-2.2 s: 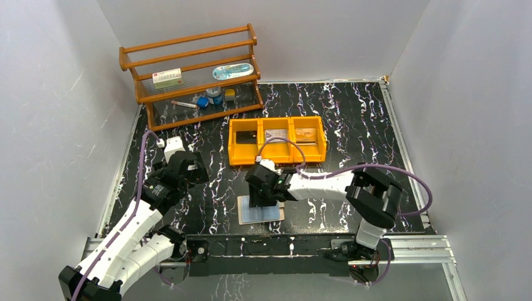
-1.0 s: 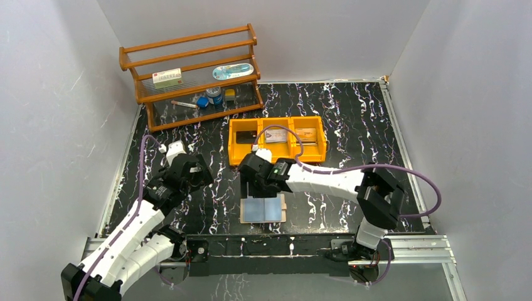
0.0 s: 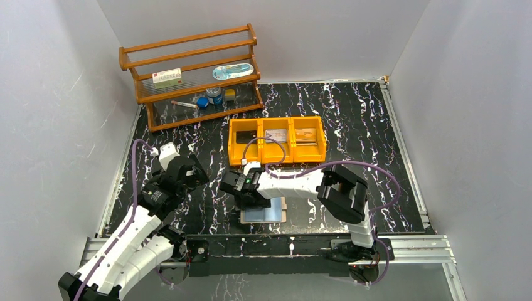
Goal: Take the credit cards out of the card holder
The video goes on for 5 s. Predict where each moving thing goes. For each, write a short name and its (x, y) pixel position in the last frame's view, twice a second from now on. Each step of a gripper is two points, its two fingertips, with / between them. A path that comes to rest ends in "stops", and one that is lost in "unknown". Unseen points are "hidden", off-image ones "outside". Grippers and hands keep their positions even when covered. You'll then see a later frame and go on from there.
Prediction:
white card with black stripe: hidden hidden hidden hidden hidden hidden hidden (277, 214) (275, 211) (269, 203) (267, 203)
robot's left gripper: (178, 184)/(202, 172) (179, 184)/(203, 173) (191, 185)/(214, 175) (210, 188)/(230, 182) (232, 193)/(244, 188) (238, 203)/(250, 199) (235, 202)/(249, 198) (243, 195)/(257, 192) (246, 197)/(260, 195) (244, 198)/(256, 195) (242, 194)/(254, 189)
robot's right gripper: (244, 207)/(263, 206) (248, 208)/(261, 207) (247, 206)/(261, 207) (248, 205)/(261, 208) (252, 205)/(262, 208) (259, 201)/(272, 208) (271, 199)/(286, 206) (279, 205)/(288, 210) (280, 205)/(282, 205) (271, 192)/(278, 193) (269, 200)/(278, 200)

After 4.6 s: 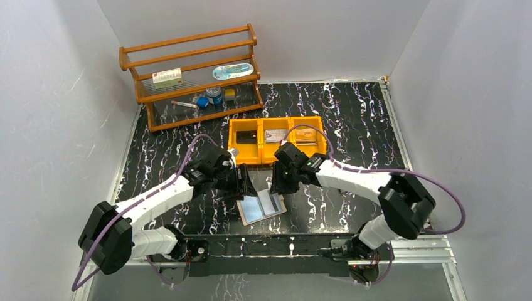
white card with black stripe: (269, 202) (266, 203) (264, 204) (263, 204) (263, 204) (262, 204) (262, 204) (262, 204) (261, 203) stops
robot's left gripper: (244, 198)/(256, 194) (243, 194)/(254, 189) (251, 198)/(260, 194) (252, 206)/(257, 203) (256, 207)/(257, 206) (249, 207)/(253, 205) (255, 207)/(257, 205) (255, 207)/(257, 206) (256, 206)/(257, 206) (254, 204)/(254, 204) (252, 206)/(253, 205)
robot's right gripper: (270, 192)/(278, 193) (269, 200)/(278, 200) (273, 204)/(275, 204) (270, 206)/(270, 206) (270, 207)/(270, 207) (269, 207)/(270, 207) (268, 207)/(269, 207) (268, 207)/(269, 207) (269, 207)/(269, 207) (270, 206)/(270, 206) (263, 200)/(267, 201)

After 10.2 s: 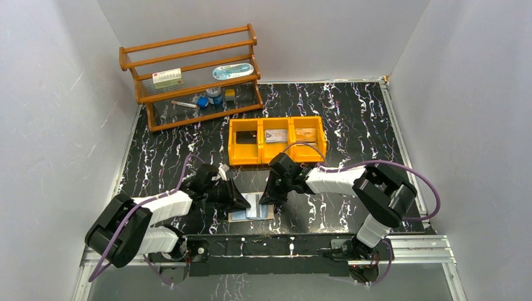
tan card holder with blue sleeves: (250, 207) (252, 208) (252, 208) (253, 207) (253, 207) (253, 206) (255, 206) (258, 206) (262, 207) (267, 209) (268, 209)
white card with black stripe: (254, 205) (255, 206) (252, 206) (250, 206) (250, 205) (249, 205) (240, 199) (229, 193) (224, 188) (229, 187) (235, 186)
robot's left gripper: (247, 207)/(250, 205) (249, 207)/(250, 206) (246, 208)/(246, 207) (243, 207)/(244, 207) (244, 206)/(245, 205) (247, 205)/(249, 204) (244, 203)/(245, 203) (232, 190)/(233, 189) (221, 190)/(222, 189) (223, 191)/(224, 190) (230, 189)/(231, 188)
robot's right gripper: (262, 202)/(263, 203) (262, 202)/(264, 203) (263, 202)/(264, 203) (263, 201)/(265, 202) (254, 198)/(259, 199) (254, 205)/(258, 206) (255, 204)/(259, 205) (255, 197)/(261, 198) (247, 204)/(252, 205) (259, 210)/(265, 211) (260, 193)/(266, 194)

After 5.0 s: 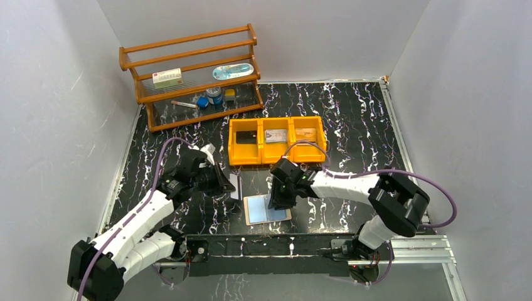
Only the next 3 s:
white card with black stripe: (235, 186) (248, 177) (259, 168) stops
robot's left gripper: (234, 188)/(235, 188) (246, 178)/(247, 177) (256, 169)/(257, 169) stops
robot's right gripper: (269, 207)/(276, 208) (273, 174)/(286, 179) (264, 169)/(271, 173) (270, 164)/(276, 169) (268, 166)/(271, 169) (265, 165)/(267, 168) (263, 165)/(264, 166)

